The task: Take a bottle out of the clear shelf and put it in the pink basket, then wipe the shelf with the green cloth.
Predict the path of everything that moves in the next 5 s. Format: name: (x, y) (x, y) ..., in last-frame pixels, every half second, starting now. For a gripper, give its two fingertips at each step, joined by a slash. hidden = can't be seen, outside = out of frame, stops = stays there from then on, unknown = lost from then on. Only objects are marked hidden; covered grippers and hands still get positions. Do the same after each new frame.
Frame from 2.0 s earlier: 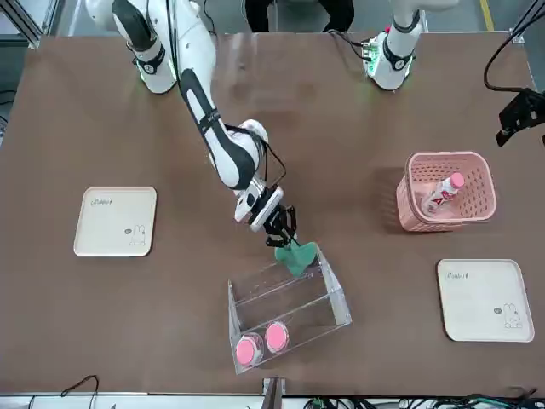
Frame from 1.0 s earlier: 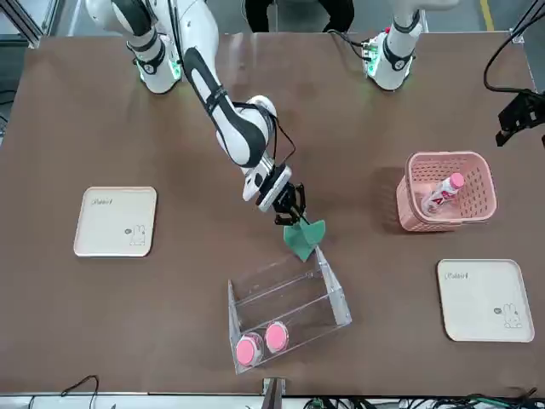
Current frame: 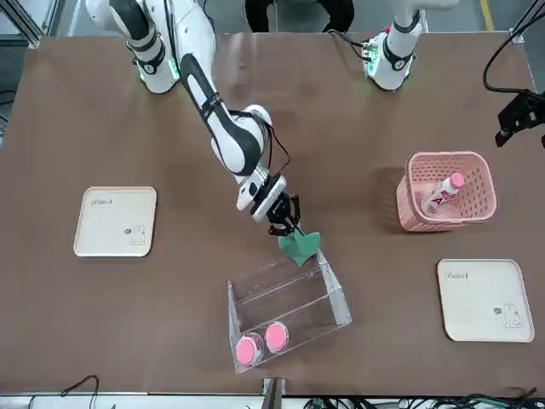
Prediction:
green cloth: (300, 246) (308, 245) (286, 260) (276, 268) (281, 263) (299, 254) (277, 276) (246, 271) (234, 255) (222, 256) (182, 261)
left gripper: (301, 237)/(304, 234) (308, 236)/(312, 233) (283, 256)/(287, 253) (273, 263)/(277, 260) (285, 251)/(289, 249) (301, 244)/(304, 241) (272, 270)/(275, 268) (242, 266)/(246, 264) (228, 250)/(232, 248) (218, 250)/(221, 247) (180, 254)/(183, 251)
right gripper: (499, 146)/(543, 147) (499, 146)/(543, 147) (499, 146)/(543, 147) (503, 143)/(543, 145) (512, 136)/(543, 138) (516, 128)/(543, 130) (496, 135)/(541, 136) (492, 132)/(535, 133) (492, 123)/(536, 124) (489, 123)/(532, 124) (481, 134)/(525, 137)

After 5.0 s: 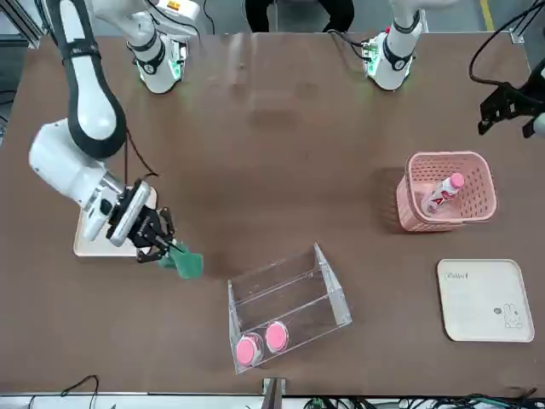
green cloth: (182, 261) (145, 228) (111, 213) (104, 197) (107, 198) (102, 197) (97, 196) (93, 200) (95, 208) stops
left gripper: (180, 254)/(183, 251) (139, 226)/(141, 221) (106, 207)/(107, 203) (96, 192)/(97, 188) (99, 192)/(99, 189) (93, 191)/(94, 188) (87, 190)/(88, 188) (83, 198)/(85, 195) (77, 211)/(82, 199) (57, 224)/(70, 203) (58, 252)/(80, 232)
right gripper: (481, 134)/(525, 137) (476, 153)/(520, 157) (476, 160)/(520, 163) (477, 161)/(521, 165) stops

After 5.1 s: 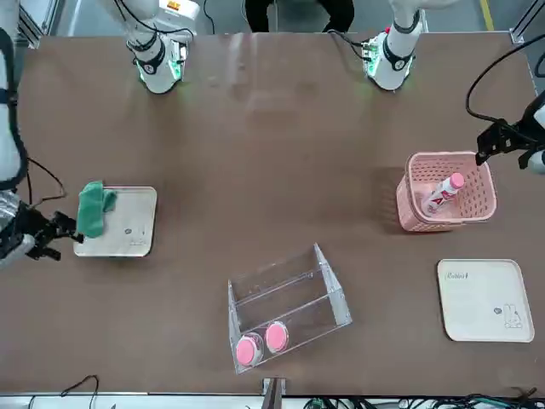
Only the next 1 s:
left gripper: (60, 258)/(83, 239) (57, 228)/(91, 217) (36, 181)/(75, 183)

